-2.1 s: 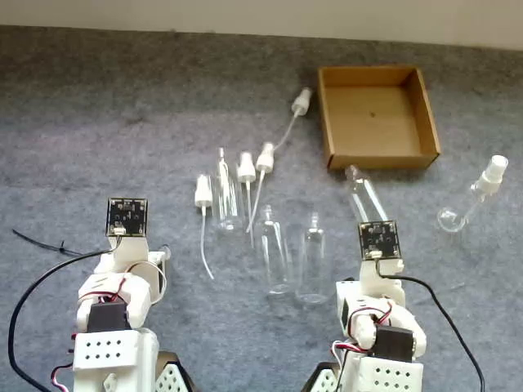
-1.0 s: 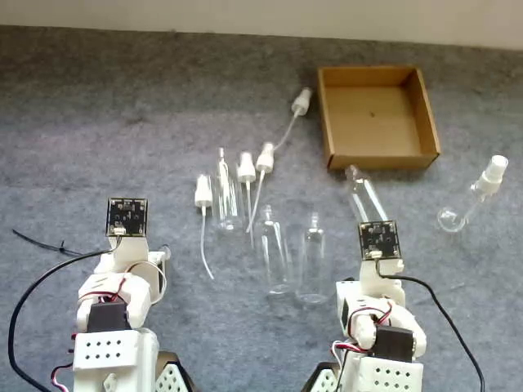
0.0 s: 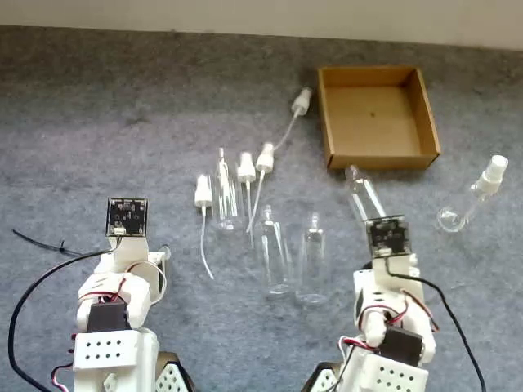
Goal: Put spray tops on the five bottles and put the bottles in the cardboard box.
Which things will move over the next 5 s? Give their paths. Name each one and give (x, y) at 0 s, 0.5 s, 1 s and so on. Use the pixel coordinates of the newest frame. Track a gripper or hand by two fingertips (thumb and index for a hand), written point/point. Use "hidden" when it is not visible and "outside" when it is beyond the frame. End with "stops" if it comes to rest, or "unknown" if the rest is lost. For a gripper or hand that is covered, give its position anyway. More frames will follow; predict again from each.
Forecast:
clear plastic bottle: (369, 207) (369, 207) hidden (369, 207) (369, 207) (371, 199) (377, 178) (388, 214) (373, 242) (366, 248) (360, 250)
left gripper: (147, 249)/(165, 247) (147, 249)/(165, 247) (147, 249)/(165, 247) (147, 249)/(165, 247) (147, 249)/(165, 247) (147, 249)/(165, 247) (147, 249)/(165, 247) (147, 249)/(165, 247) (145, 243)/(163, 248) (124, 149)/(147, 154) (154, 163)/(181, 171)
right gripper: (368, 265)/(382, 263) (392, 222)/(414, 220) (352, 211)/(385, 197) (349, 199)/(387, 185) (346, 206)/(385, 194) (348, 197)/(386, 188) (356, 166)/(396, 163) (358, 192)/(410, 191) (343, 216)/(392, 212) (338, 221)/(386, 217) (332, 223)/(379, 219)

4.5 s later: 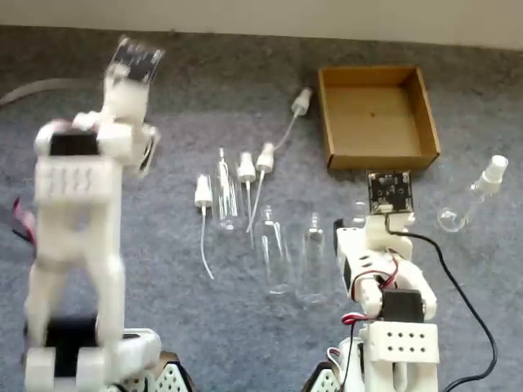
clear plastic bottle: (366, 248) (360, 250) (354, 251) (351, 252) (351, 253) (351, 253) (351, 253) (351, 253) (343, 249) (301, 230) (270, 229)
white spray top with tube: (203, 209) (203, 215) (203, 221) (199, 225) (190, 229) (187, 231) (187, 231) (169, 208) (148, 184) (130, 179) (118, 181)
clear plastic bottle: (226, 194) (233, 200) (240, 206) (243, 208) stops
white spray top with tube: (248, 184) (255, 183) (263, 182) stops
white spray top with tube: (262, 173) (269, 173) (276, 173) stops
left gripper: (124, 149)/(147, 154) (154, 163)/(181, 171) (184, 177)/(214, 188) (187, 185)/(220, 198) (173, 188)/(206, 205) (170, 197)/(203, 216) (177, 211)/(205, 230) (169, 191)/(191, 206) (152, 168)/(173, 177) (115, 165)/(158, 169) (97, 164)/(147, 168)
right gripper: (338, 221)/(386, 217) (332, 223)/(379, 219) (325, 225)/(372, 220) (322, 227)/(369, 221) (322, 229)/(369, 223) (322, 230)/(369, 224) (322, 230)/(369, 224) (322, 230)/(369, 224) (313, 228)/(360, 218) (267, 214)/(312, 192) (233, 216)/(272, 188)

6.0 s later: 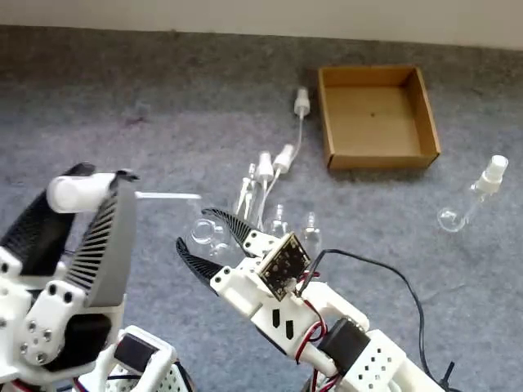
clear plastic bottle: (225, 250) (224, 252) (216, 269) (212, 279) (217, 272) (213, 277) (211, 277) (215, 270) (220, 263) (216, 270) (212, 274)
white spray top with tube: (103, 194) (92, 226) (101, 234) (102, 245) (89, 264) (101, 253) (114, 244) (117, 243) (104, 251) (110, 253) (117, 253)
left gripper: (90, 167)/(130, 174) (81, 199)/(121, 211) (92, 207)/(132, 220) (92, 220)/(132, 233) (78, 240)/(117, 253) (91, 228)/(129, 240) (104, 219)/(142, 231) (107, 218)/(144, 230) (95, 226)/(133, 239) (103, 226)/(139, 241) (110, 226)/(145, 241)
right gripper: (179, 239)/(203, 212) (180, 242)/(204, 213) (171, 264)/(192, 233) (166, 277)/(186, 244) (170, 268)/(190, 236) (166, 274)/(186, 241) (165, 274)/(186, 242) (170, 265)/(191, 234) (175, 257)/(197, 228) (171, 266)/(192, 235) (167, 271)/(188, 239)

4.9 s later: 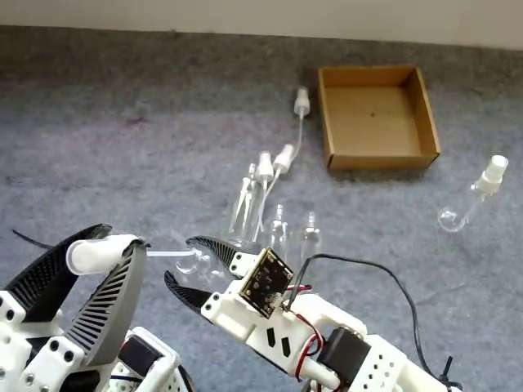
clear plastic bottle: (212, 276) (215, 267) (217, 256) (217, 247) (221, 240) (228, 232) (251, 210) (299, 174) (351, 140) (403, 107) (399, 89)
white spray top with tube: (115, 254) (125, 248) (152, 234) (188, 214) (196, 204) (207, 196) (241, 176) (304, 139) (361, 107) (418, 75) (414, 57)
left gripper: (109, 227)/(143, 243) (116, 222)/(151, 237) (140, 209)/(175, 222) (174, 189)/(206, 201) (180, 181)/(213, 189) (185, 178)/(225, 189) (152, 184)/(201, 195) (108, 196)/(159, 202) (129, 206)/(178, 214) (150, 215)/(197, 227) (159, 220)/(205, 234)
right gripper: (167, 273)/(187, 241) (168, 262)/(190, 230) (172, 251)/(195, 217) (178, 242)/(203, 205) (180, 235)/(209, 200) (184, 220)/(217, 189) (210, 189)/(252, 166) (268, 147)/(317, 136) (328, 115)/(371, 112) (387, 83)/(425, 89) (386, 67)/(422, 73)

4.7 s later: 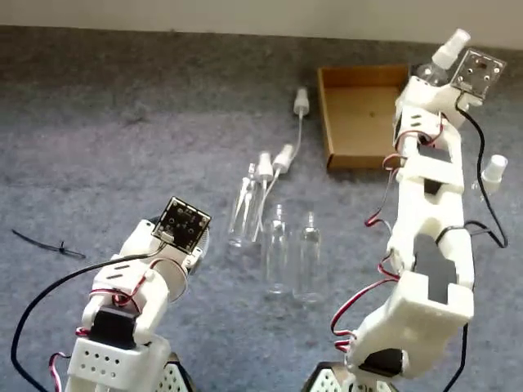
clear plastic bottle: (423, 93) (383, 86) (356, 82) (348, 84) (340, 86) (338, 60) (337, 66) (336, 73) (341, 73) (343, 74) (345, 76)
white spray top with tube: (441, 62) (395, 53) (364, 49) (356, 52) (347, 56) (346, 27) (343, 36) (342, 44) (348, 45) (351, 47) (353, 49)
right gripper: (411, 70)/(447, 79) (370, 64)/(406, 70) (342, 61)/(378, 64) (335, 63)/(371, 66) (328, 65)/(364, 67) (327, 30)/(360, 33) (324, 40)/(359, 42) (324, 50)/(358, 51) (329, 49)/(370, 51) (331, 49)/(377, 52) (333, 48)/(384, 53)
human hand on the right: outside outside outside outside (458, 357)/(489, 367) (442, 348)/(498, 379) (428, 357)/(474, 363) (428, 362)/(477, 351) (427, 369)/(487, 343) (434, 374)/(486, 345) (444, 378)/(475, 349)

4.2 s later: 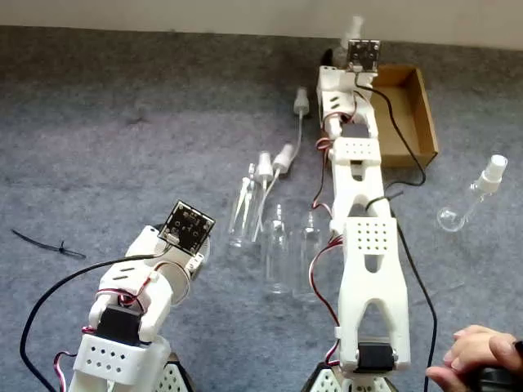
right gripper: (329, 50)/(373, 51) (332, 49)/(380, 53) (334, 47)/(386, 54) (336, 46)/(393, 54) (341, 36)/(399, 44) (347, 12)/(409, 22) (346, 8)/(409, 17) outside (480, 31)/(521, 45) outside outside
human hand on the right: (428, 372)/(492, 342) (438, 375)/(481, 346) (448, 379)/(471, 350) (464, 384)/(474, 356) (494, 386)/(498, 357) outside outside outside outside outside outside

